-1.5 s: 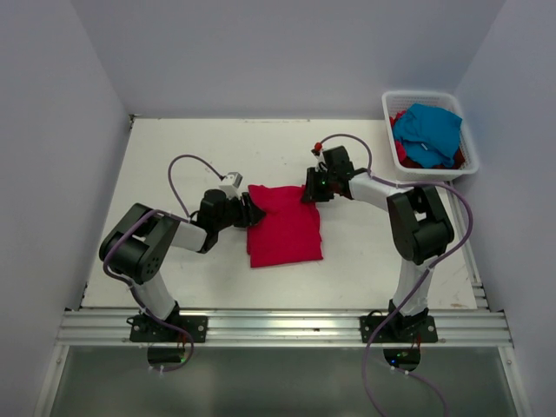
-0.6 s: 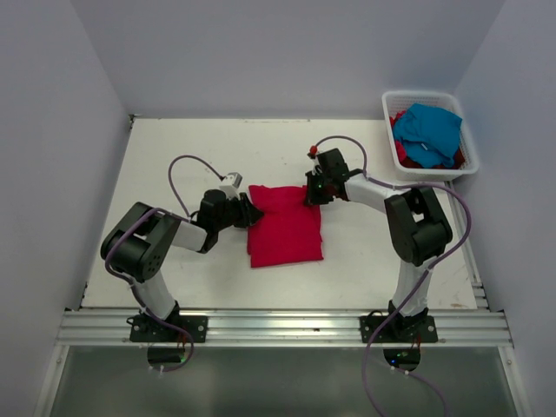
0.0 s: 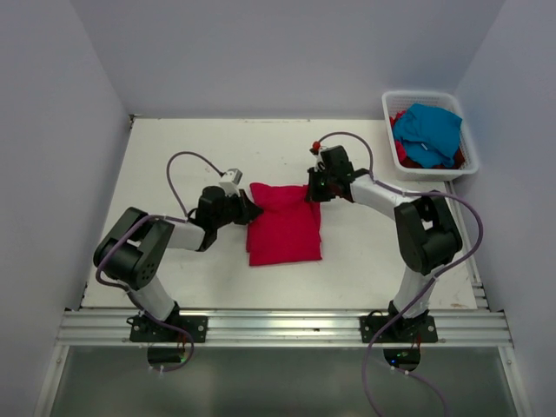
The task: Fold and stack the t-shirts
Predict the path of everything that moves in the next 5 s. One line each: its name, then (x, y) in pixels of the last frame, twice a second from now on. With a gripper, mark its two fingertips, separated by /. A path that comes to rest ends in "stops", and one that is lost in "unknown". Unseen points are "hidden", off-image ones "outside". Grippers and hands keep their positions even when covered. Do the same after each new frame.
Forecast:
folded red t-shirt: (283, 224) (282, 220) (281, 216) (281, 210) (283, 201) (285, 192) (288, 188) (289, 187) (290, 186) (292, 186) (292, 203)
robot's left gripper: (261, 209)/(262, 209) (266, 193)/(266, 193) (259, 194)/(272, 195) (264, 198)/(264, 198) (271, 178)/(271, 178) (274, 155)/(274, 155) (289, 152)/(290, 152) (275, 159)/(289, 160) (250, 169)/(268, 170) (261, 185)/(263, 186) (269, 209)/(269, 209)
robot's right gripper: (306, 199)/(306, 199) (308, 197)/(308, 197) (309, 196)/(309, 196) (309, 196)/(309, 196) (311, 195)/(311, 195) (316, 190)/(316, 190) (318, 190)/(318, 190) (316, 190)/(319, 190) (323, 191)/(323, 191) (319, 198)/(319, 198) (320, 200)/(320, 200)

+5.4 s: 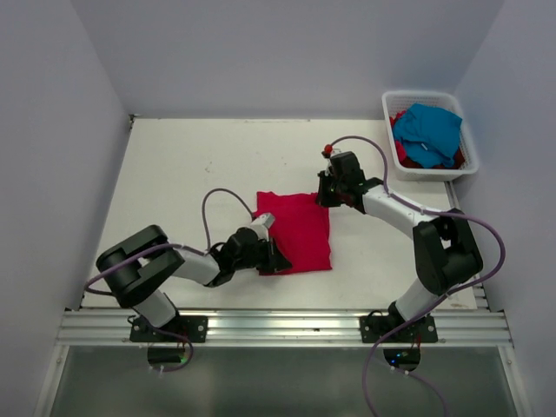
folded red t-shirt: (294, 233) (292, 235) (292, 235) (292, 235) (290, 233) (288, 231) (288, 231) (290, 230) (301, 231) (305, 240) (283, 224)
robot's left gripper: (291, 263)/(291, 263) (270, 240)/(291, 243) (276, 236)/(276, 236) (285, 215)/(285, 215) (279, 222)/(279, 222) (273, 215)/(277, 215) (249, 223)/(266, 221) (248, 230)/(265, 228) (281, 218)/(294, 216) (291, 225)/(292, 225) (256, 207)/(256, 207)
robot's right gripper: (316, 202)/(316, 202) (296, 220)/(296, 220) (295, 230)/(295, 230) (298, 233)/(298, 233) (300, 232)/(300, 232) (301, 233)/(301, 233) (300, 228)/(300, 228) stops

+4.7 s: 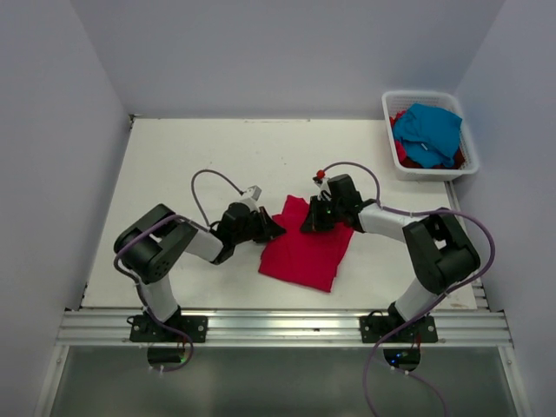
folded red t-shirt: (307, 244) (261, 206) (218, 180) (189, 172) (166, 165) (156, 160) (159, 150) (171, 149) stops
robot's left gripper: (284, 229)/(284, 229) (233, 182)/(233, 182) (188, 181)/(188, 180) (166, 181)/(166, 181) (140, 170)/(140, 169) (134, 167)/(134, 167) (133, 153)/(133, 152) (149, 150)/(146, 134) (157, 136)/(159, 125) (178, 134)/(178, 134) (187, 156)/(187, 156)
robot's right gripper: (301, 229)/(301, 229) (303, 224)/(303, 224) (307, 223)/(307, 223) (308, 226)/(308, 226) (311, 226)/(311, 226) (311, 223)/(311, 223) (311, 222)/(311, 222) (308, 227)/(308, 227) stops

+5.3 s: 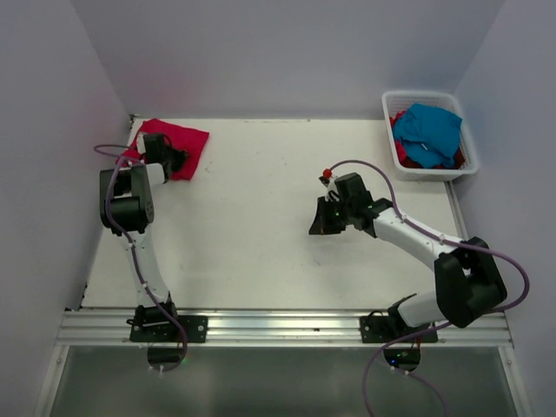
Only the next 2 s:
folded red t-shirt: (168, 149) (157, 147) (151, 146) stops
robot's left gripper: (187, 155)/(187, 155) (179, 151)/(179, 151) (161, 144)/(161, 144) (169, 129)/(169, 129) (228, 147)/(249, 151)
robot's right gripper: (310, 232)/(310, 232) (313, 231)/(313, 231) (314, 231)/(314, 231) (314, 231)/(314, 231) (311, 222)/(335, 217)

